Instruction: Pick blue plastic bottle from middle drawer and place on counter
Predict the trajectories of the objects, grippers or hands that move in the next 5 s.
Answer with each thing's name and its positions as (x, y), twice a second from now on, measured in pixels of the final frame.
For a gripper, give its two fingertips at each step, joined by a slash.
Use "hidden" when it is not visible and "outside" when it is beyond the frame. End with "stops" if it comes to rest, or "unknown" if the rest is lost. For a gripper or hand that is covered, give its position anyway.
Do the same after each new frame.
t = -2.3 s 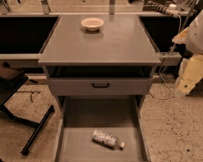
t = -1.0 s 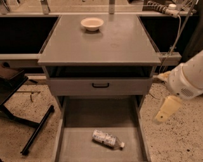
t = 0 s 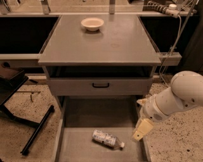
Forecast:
robot gripper with yellow fingers: (134, 140)/(137, 101) (129, 146)/(134, 110) (123, 153)/(131, 119) (119, 150)/(130, 118) (116, 149)/(129, 118) (115, 155)/(129, 125) (109, 156)/(126, 130) (107, 155)/(124, 131) (104, 154)/(122, 131) (101, 154)/(119, 131) (97, 154)/(115, 130)

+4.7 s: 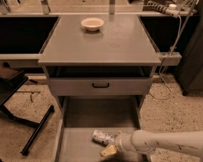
plastic bottle with blue and white label: (108, 139) (107, 139) (105, 138) (103, 138) (102, 139) (102, 136) (103, 126) (102, 115) (101, 112) (104, 96) (105, 73)
robot gripper with yellow fingers: (100, 154)/(118, 131) (97, 154)/(115, 130) (95, 154)/(114, 130) (97, 151)/(110, 133) (98, 147)/(107, 135) (100, 143)/(108, 132) (102, 134)/(110, 123) (101, 124)/(109, 112) (100, 121)/(108, 108) (103, 106)/(111, 92) (104, 83)/(113, 69)

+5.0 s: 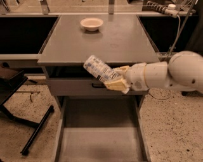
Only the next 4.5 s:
plastic bottle with blue and white label: (105, 73) (101, 64) (97, 54) (93, 39) (91, 26) (91, 31) (91, 36) (91, 39) (91, 40) (91, 41)
robot gripper with yellow fingers: (104, 83)/(113, 69) (100, 74)/(109, 60) (97, 65)/(106, 50) (92, 49)/(100, 35) (90, 35)/(97, 22) (90, 38)/(96, 26) (90, 43)/(95, 32) (90, 45)/(96, 35) (90, 47)/(96, 35) (90, 48)/(96, 35)

